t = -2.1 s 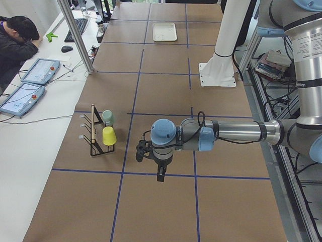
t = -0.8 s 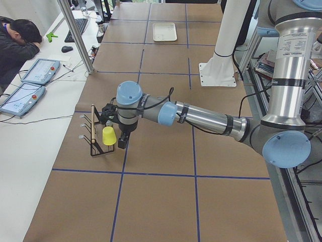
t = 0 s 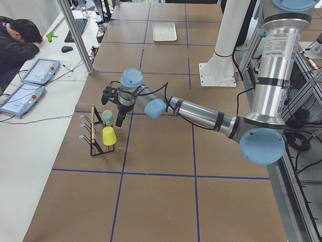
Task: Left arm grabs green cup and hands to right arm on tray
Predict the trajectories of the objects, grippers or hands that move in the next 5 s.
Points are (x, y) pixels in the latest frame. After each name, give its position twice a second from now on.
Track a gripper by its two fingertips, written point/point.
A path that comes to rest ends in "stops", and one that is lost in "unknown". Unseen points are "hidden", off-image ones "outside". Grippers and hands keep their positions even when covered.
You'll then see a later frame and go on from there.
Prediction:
robot's left gripper: (116, 120)/(120, 107) (108, 112)/(112, 99) (104, 114)/(108, 101) (105, 117)/(108, 105) (106, 119)/(110, 107) (106, 120)/(110, 108) (108, 120)/(112, 108) (108, 121)/(112, 110) (108, 119)/(111, 108) stops

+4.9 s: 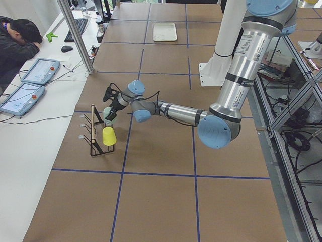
pale green cup: (109, 115) (109, 115) (109, 115) (110, 112) (111, 107) (113, 101) (121, 92) (130, 82) (139, 72) (148, 63) (156, 54)
robot's left gripper: (107, 119)/(111, 107) (107, 120)/(111, 109) (106, 120)/(110, 109) (105, 118)/(108, 110) (105, 115)/(109, 107) (108, 104)/(111, 96) (111, 90)/(114, 81) (126, 84)/(125, 74) (139, 74)/(137, 65) (148, 64)/(146, 54) (155, 54)/(153, 45)
robot's right gripper: (169, 1)/outside (169, 1)/outside (169, 1)/outside (169, 1)/outside (169, 1)/outside (168, 1)/outside (168, 0)/outside (166, 1)/outside (162, 0)/(161, 0) (157, 5)/(156, 6) (156, 9)/(156, 13)

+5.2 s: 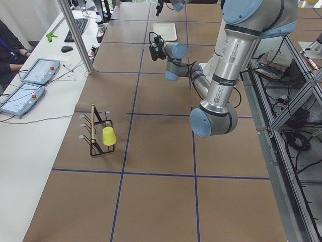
pale green cup: (160, 50) (163, 46) (166, 42) (169, 39) (172, 37) (174, 35) stops
robot's left gripper: (157, 51)/(154, 42) (162, 47)/(160, 38) (165, 46)/(163, 38) (169, 45)/(167, 36) (170, 43)/(169, 34) stops
robot's right gripper: (158, 10)/(158, 17) (167, 19)/(166, 29) (172, 22)/(172, 33) (173, 21)/(173, 33) (174, 22)/(174, 34) (174, 22)/(174, 34) (174, 22)/(174, 33) (174, 23)/(174, 34) (174, 26)/(174, 32) stops

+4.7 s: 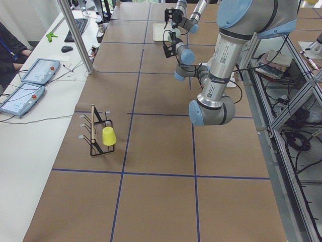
pale green cup: (175, 34) (175, 34) (175, 34) (175, 34) (175, 34) (172, 35) (168, 36) (163, 37) (156, 31) (154, 24) (156, 18)
robot's left gripper: (172, 41)/(170, 33) (172, 41)/(170, 33) (172, 41)/(170, 33) (172, 42)/(170, 32) (172, 43)/(170, 31) (168, 45)/(166, 33) (156, 51)/(153, 39) (146, 67)/(144, 54) (140, 81)/(141, 70) (139, 98)/(145, 89) (140, 133)/(146, 119)
robot's right gripper: (174, 28)/(173, 32) (174, 28)/(174, 32) (174, 29)/(174, 32) (174, 31)/(174, 31) (174, 30)/(174, 31) (174, 30)/(174, 31) (170, 34)/(170, 34) (158, 34)/(158, 34) (153, 30)/(153, 30) (154, 20)/(154, 19) (158, 12)/(158, 12)

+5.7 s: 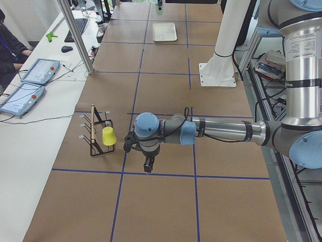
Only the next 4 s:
pale green cup: (159, 10) (160, 18) (162, 24) (164, 28) stops
robot's left gripper: (150, 168)/(155, 151) (151, 170)/(156, 152) (150, 169)/(155, 152) (150, 169)/(155, 151) (150, 168)/(154, 151) (150, 169)/(155, 151) (153, 173)/(157, 155) stops
robot's right gripper: (161, 11)/(160, 11) (161, 19)/(161, 19) (164, 26)/(164, 26) (165, 30)/(164, 28) (163, 22)/(162, 18) (168, 7)/(166, 3) (172, 3)/outside stops

